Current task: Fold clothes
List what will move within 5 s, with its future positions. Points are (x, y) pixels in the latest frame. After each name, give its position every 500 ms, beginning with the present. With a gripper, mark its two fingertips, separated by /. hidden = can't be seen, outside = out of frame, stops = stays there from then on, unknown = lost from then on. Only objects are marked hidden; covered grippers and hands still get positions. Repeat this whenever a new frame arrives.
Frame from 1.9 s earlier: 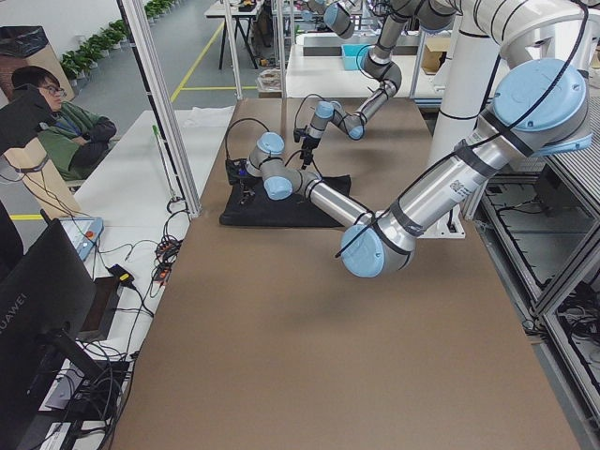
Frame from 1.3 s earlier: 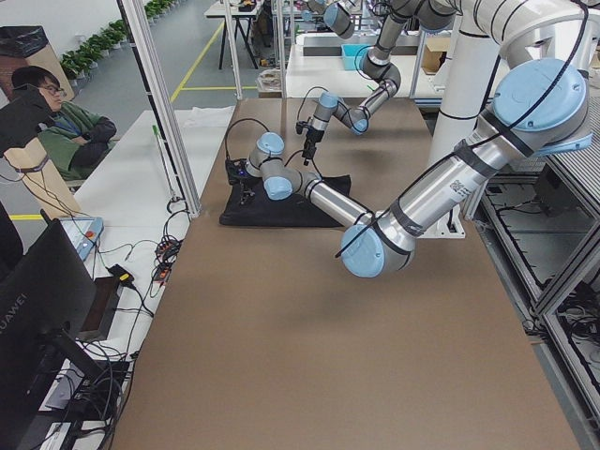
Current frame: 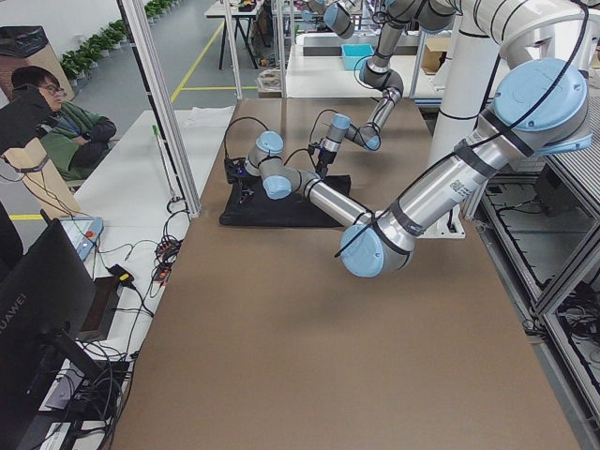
right gripper: (317, 181)/(321, 182) (323, 179)/(327, 180) (324, 178)/(326, 179) (319, 177)/(322, 178) (315, 177)/(317, 177) (313, 175)/(316, 176) (315, 172)/(319, 173) (319, 172)/(323, 173) (325, 176)/(329, 177) (331, 180)/(335, 181) (335, 182)/(339, 183)

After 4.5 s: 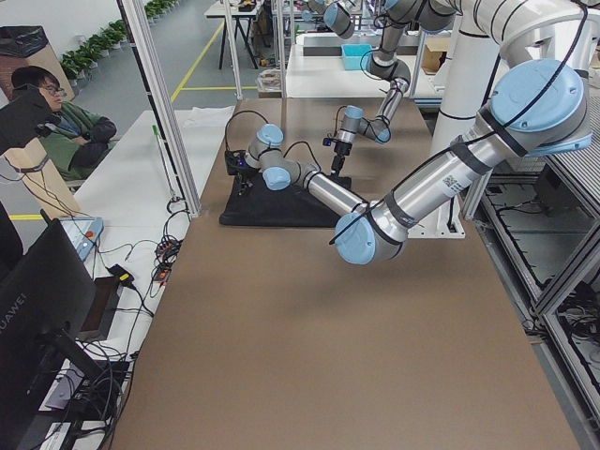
left gripper: (240, 195)/(238, 193) (241, 195)/(239, 193) (241, 195)/(240, 193) (242, 195)/(240, 193) (243, 194)/(241, 191) (259, 187)/(257, 184) (315, 202)/(312, 199) (333, 215)/(330, 212) (341, 227)/(339, 223) (348, 235)/(345, 232) (349, 236)/(346, 232)

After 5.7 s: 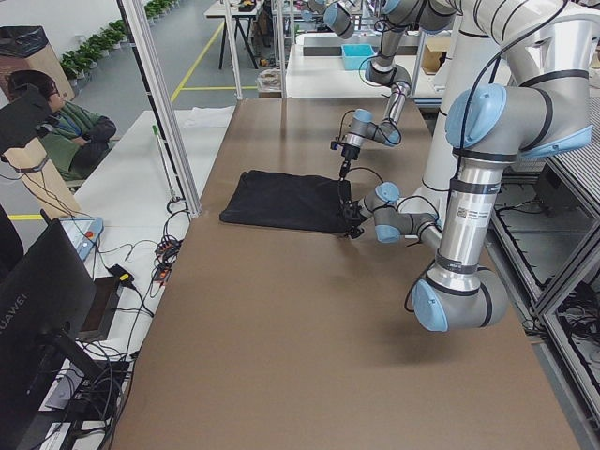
left gripper: (351, 237)/(348, 233) (351, 232)/(349, 229) (351, 226)/(349, 224) (347, 218)/(345, 216) (340, 209)/(338, 207) (332, 199)/(331, 197) (321, 197)/(319, 195) (306, 200)/(304, 198) (296, 203)/(294, 201) (290, 204)/(288, 202) (285, 206)/(283, 204)
right gripper: (339, 179)/(342, 180) (340, 178)/(343, 179) (341, 177)/(343, 178) (341, 173)/(343, 174) (341, 167)/(343, 168) (340, 161)/(342, 162) (334, 158)/(336, 159) (322, 156)/(324, 157) (313, 158)/(315, 159) (305, 161)/(307, 162) (302, 163)/(304, 164)

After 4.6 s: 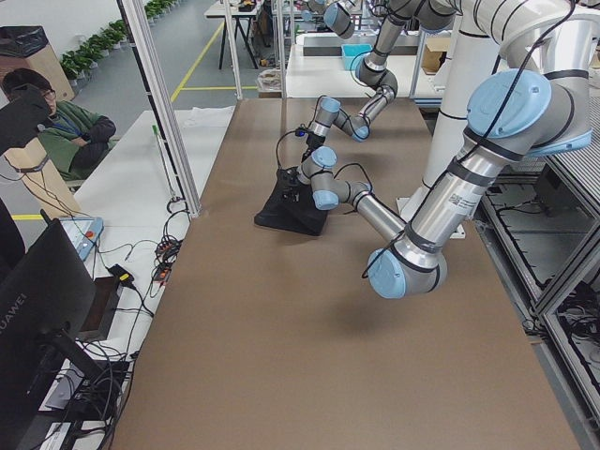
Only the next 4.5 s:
left gripper: (289, 204)/(287, 202) (283, 206)/(281, 204) (278, 208)/(276, 206) (273, 210)/(271, 209) (268, 214)/(266, 212) (264, 218)/(262, 216) (260, 223)/(257, 220) (256, 228)/(253, 225) (243, 260)/(238, 257) (233, 285)/(226, 283)
right gripper: (303, 162)/(305, 163) (301, 163)/(303, 164) (300, 165)/(302, 166) (295, 168)/(297, 169) (289, 172)/(291, 173) (283, 177)/(285, 178) (276, 172)/(279, 173) (269, 160)/(272, 161) (272, 142)/(277, 143) (277, 131)/(282, 132)

